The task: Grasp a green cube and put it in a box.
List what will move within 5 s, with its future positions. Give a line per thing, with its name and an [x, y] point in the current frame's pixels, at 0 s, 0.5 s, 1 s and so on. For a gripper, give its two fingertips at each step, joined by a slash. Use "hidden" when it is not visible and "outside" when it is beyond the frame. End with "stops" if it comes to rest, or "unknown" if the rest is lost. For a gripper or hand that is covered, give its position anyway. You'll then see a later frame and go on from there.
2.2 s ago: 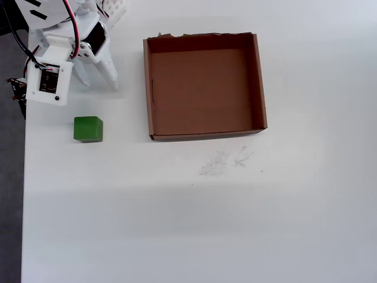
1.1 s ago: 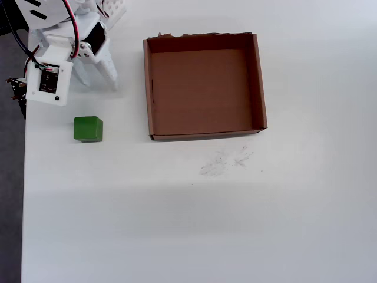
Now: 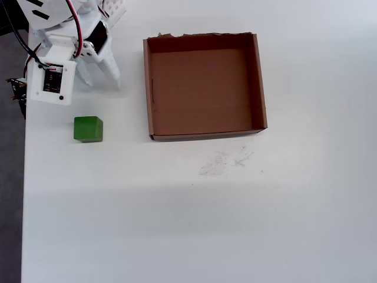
green cube: [88, 129] [88, 129] [88, 129] [88, 129] [88, 129] [88, 129] [88, 129] [87, 130] [89, 125] [94, 123] [137, 105]
gripper: [89, 81]/[99, 82] [89, 81]/[99, 82] [78, 93]/[102, 96] [61, 132]/[88, 134] [65, 153]/[92, 156] [74, 149]/[96, 151] [78, 145]/[92, 146] [79, 144]/[86, 144] [80, 135]/[87, 136] [83, 135]/[91, 135] [125, 125]/[134, 125]

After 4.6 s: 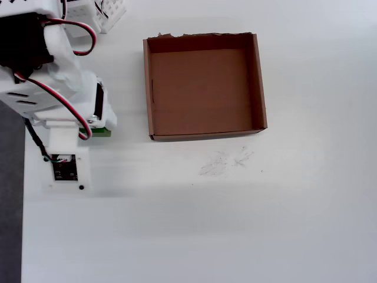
green cube: [95, 123] [147, 101] [180, 85] [184, 79] stops
gripper: [85, 134]/[94, 134] [138, 119]/[147, 118] [173, 98]/[182, 96] [176, 89]/[186, 85] [168, 100]/[185, 97] [98, 129]/[112, 130] [83, 99]/[94, 99] [81, 90]/[92, 90] [81, 84]/[91, 84] stops

